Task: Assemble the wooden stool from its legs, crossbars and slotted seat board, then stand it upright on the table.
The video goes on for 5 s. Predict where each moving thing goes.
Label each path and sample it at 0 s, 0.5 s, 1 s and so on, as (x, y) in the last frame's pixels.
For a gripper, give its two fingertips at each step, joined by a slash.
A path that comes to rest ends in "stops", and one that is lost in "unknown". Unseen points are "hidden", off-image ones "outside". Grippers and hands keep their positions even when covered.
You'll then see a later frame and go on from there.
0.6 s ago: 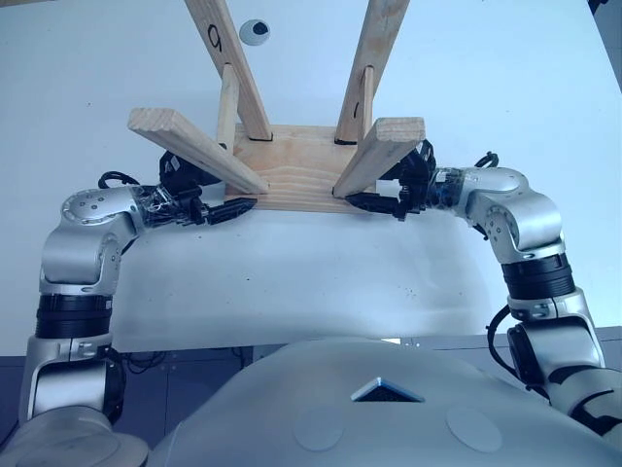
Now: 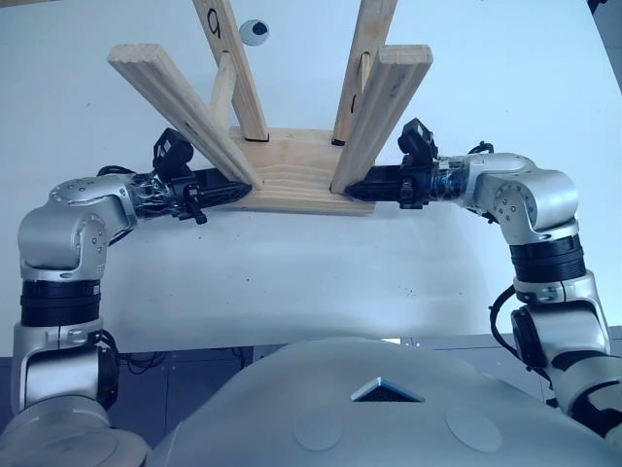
wooden stool: (291, 105) (301, 102) (312, 100) (319, 98) (325, 97) (336, 96) (337, 104) (326, 95) (321, 52) (329, 16) (341, 8)
left gripper: (252, 189)/(244, 177) (228, 139)/(220, 131) (205, 90)/(195, 85) (202, 98)/(179, 84) (237, 137)/(221, 114) (249, 144)/(241, 128) (255, 158)/(244, 137) (245, 157)/(235, 138) (215, 61)/(207, 55) (191, 0)/(178, 1) (203, 0)/(180, 0)
right gripper: (345, 191)/(352, 177) (373, 145)/(381, 136) (402, 99)/(409, 94) (416, 126)/(429, 108) (381, 175)/(398, 148) (374, 176)/(392, 153) (379, 186)/(396, 159) (389, 169)/(403, 148) (414, 62)/(423, 59) (427, 0)/(440, 2) (451, 0)/(472, 0)

